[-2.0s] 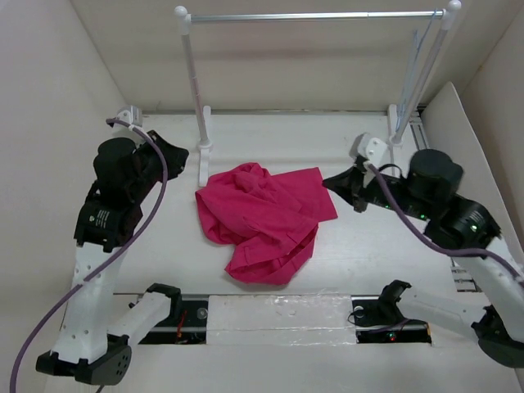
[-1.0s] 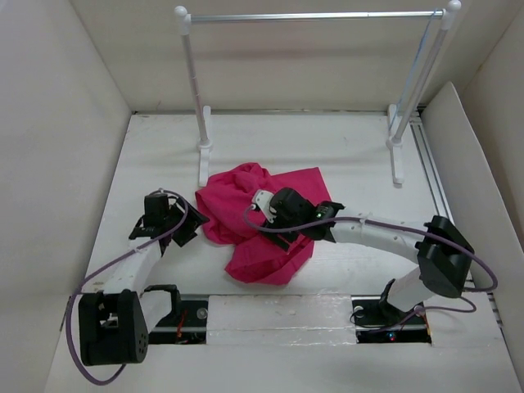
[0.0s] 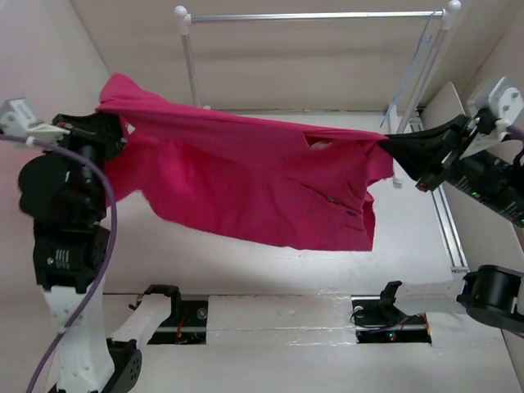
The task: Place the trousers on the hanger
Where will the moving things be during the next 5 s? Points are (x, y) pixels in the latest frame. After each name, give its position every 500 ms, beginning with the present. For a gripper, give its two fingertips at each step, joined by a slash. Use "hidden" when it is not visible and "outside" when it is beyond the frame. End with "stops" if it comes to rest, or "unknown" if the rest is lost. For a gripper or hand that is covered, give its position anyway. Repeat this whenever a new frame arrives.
pink trousers: (242, 174) (243, 214) (247, 229) (245, 227) (256, 226) (263, 225) stops
robot's left gripper: (111, 105)/(113, 103) (179, 158)/(181, 157) (221, 161)/(243, 157) (276, 233)/(296, 238) (276, 232)/(295, 235) (237, 204)/(257, 201) (157, 229)/(164, 214) (150, 249)/(151, 237) (146, 244)/(146, 241) (154, 247)/(157, 235) (154, 240)/(154, 238)
robot's right gripper: (381, 133)/(381, 133) (354, 175)/(354, 175) (385, 170)/(412, 169) (352, 247)/(372, 246) (365, 251)/(365, 251) (403, 210)/(422, 220) (325, 216)/(329, 214) (315, 231)/(321, 224) (315, 231)/(320, 225) (316, 226)/(322, 219) (317, 224)/(322, 218)

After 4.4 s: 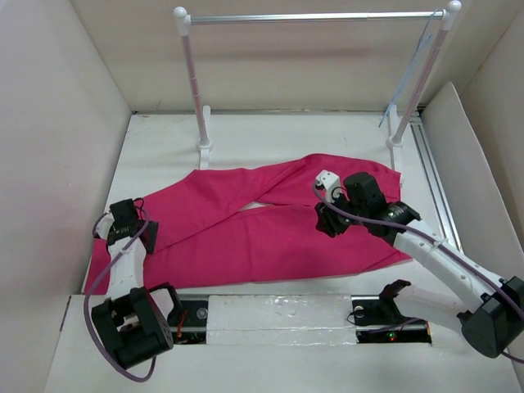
pink trousers: (262, 226) (261, 224) (261, 224) (261, 224) (262, 224) (258, 219) (255, 216) (255, 216) (268, 222) (281, 229) (282, 231)
robot's left gripper: (152, 244)/(155, 231) (155, 241)/(155, 239) (151, 239)/(153, 233) (169, 236)/(172, 226) (155, 213)/(155, 211) (137, 155)/(146, 137) (218, 186)/(235, 176) (249, 230)/(267, 226) (266, 241)/(281, 239) (271, 250)/(289, 249) (169, 204)/(179, 189)
robot's right gripper: (316, 226)/(322, 220) (317, 224)/(323, 218) (316, 226)/(322, 219) (314, 226)/(319, 220) (316, 226)/(322, 220) (323, 226)/(339, 215) (365, 220)/(390, 223) (394, 231)/(414, 246) (427, 222)/(427, 222) (427, 215)/(448, 229) (323, 220)/(332, 215)

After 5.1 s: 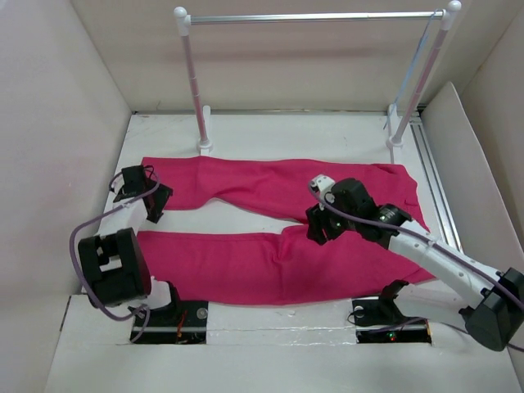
pink trousers: (282, 231) (282, 232) (281, 232) (280, 230) (278, 224) (278, 224) (276, 222) (274, 220) (274, 220) (274, 217) (274, 216)
robot's left gripper: (162, 212)/(170, 195) (155, 199)/(156, 197) (141, 209)/(151, 191) (140, 204)/(150, 189) (146, 229)/(156, 214) (150, 237)/(156, 224) (152, 225)/(158, 213) (150, 211)/(158, 196) (166, 202)/(176, 189) (167, 210)/(176, 197) (163, 205)/(173, 192)
robot's right gripper: (308, 234)/(319, 225) (299, 238)/(311, 225) (241, 250)/(250, 233) (231, 230)/(231, 230) (230, 205)/(239, 195) (262, 218)/(262, 218) (352, 197)/(364, 195) (406, 184)/(423, 193) (403, 184)/(409, 189) (417, 161)/(424, 167) (405, 174)/(409, 177)

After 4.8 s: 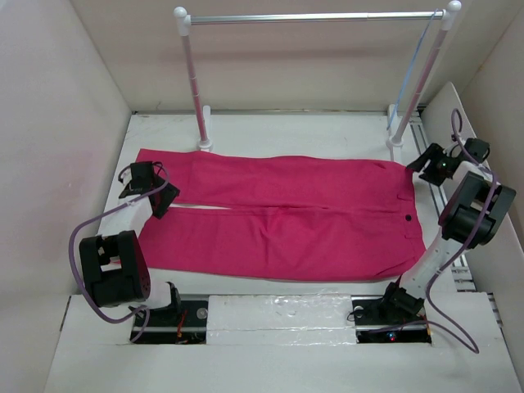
robot's left gripper: (166, 208)/(176, 195) (164, 212)/(173, 198) (161, 213)/(170, 200) (159, 232)/(166, 218) (157, 212)/(164, 198) (126, 254)/(127, 240) (126, 255)/(127, 249) (115, 233)/(116, 230) (124, 212)/(125, 210) (152, 200)/(153, 198) (152, 198)/(153, 196)
robot's right gripper: (408, 167)/(419, 175) (409, 169)/(409, 169) (395, 154)/(408, 161) (307, 222)/(307, 222) (305, 227)/(306, 225) (309, 241)/(310, 238) (311, 244)/(312, 242) (318, 240)/(324, 234) (363, 229)/(377, 231) (403, 247)/(414, 257) (377, 262)/(383, 271)

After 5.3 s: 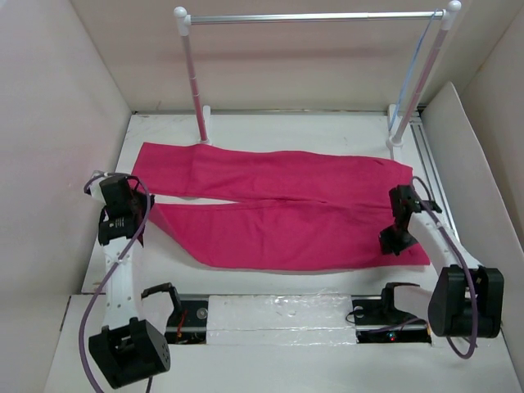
pink trousers: (278, 208) (279, 204) (280, 206) (280, 206) (280, 201) (277, 181) (274, 176) stops
robot's left gripper: (147, 199)/(148, 197) (143, 203)/(145, 200) (150, 200)/(151, 198) (151, 199)/(152, 197) (139, 202)/(141, 200) (128, 176)/(129, 174) (134, 151)/(146, 138) (137, 192)/(151, 176) (138, 160)/(142, 155) (137, 168)/(143, 160) (136, 163)/(142, 156)
robot's right gripper: (386, 252)/(386, 252) (382, 211)/(400, 224) (431, 256)/(438, 276) (426, 255)/(431, 268) (434, 237)/(434, 237) (432, 166)/(432, 166) (402, 140)/(415, 150) (387, 182)/(387, 182) (333, 198)/(333, 198) (320, 208)/(320, 208) (321, 217)/(321, 217)

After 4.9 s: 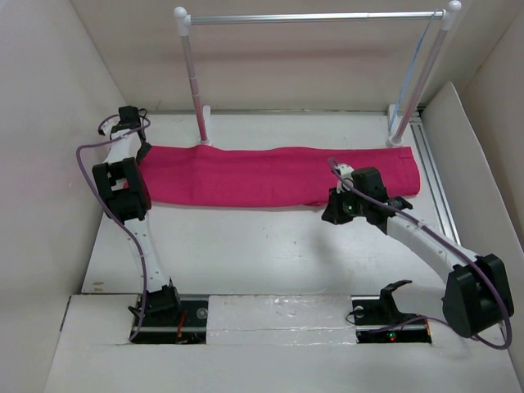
pink trousers: (274, 176) (274, 176) (274, 176) (273, 178) (274, 174) (275, 175) (275, 175) (277, 178) (280, 194) (282, 207) (282, 207)
robot's left gripper: (137, 165)/(142, 157) (135, 166)/(140, 160) (137, 165)/(138, 164) (131, 157)/(132, 155) (138, 141)/(139, 139) (135, 156)/(145, 143) (174, 161)/(187, 149) (168, 181)/(175, 167) (137, 221)/(145, 207) (253, 165)/(258, 164) (265, 204)/(267, 204)
robot's right gripper: (321, 217)/(321, 217) (320, 218)/(320, 218) (324, 219)/(324, 219) (321, 216)/(321, 216) (324, 203)/(324, 203) (335, 194)/(350, 195) (353, 195)/(364, 206) (369, 209)/(369, 209) (379, 225)/(390, 237) (400, 225)/(408, 242) (417, 216)/(424, 233)

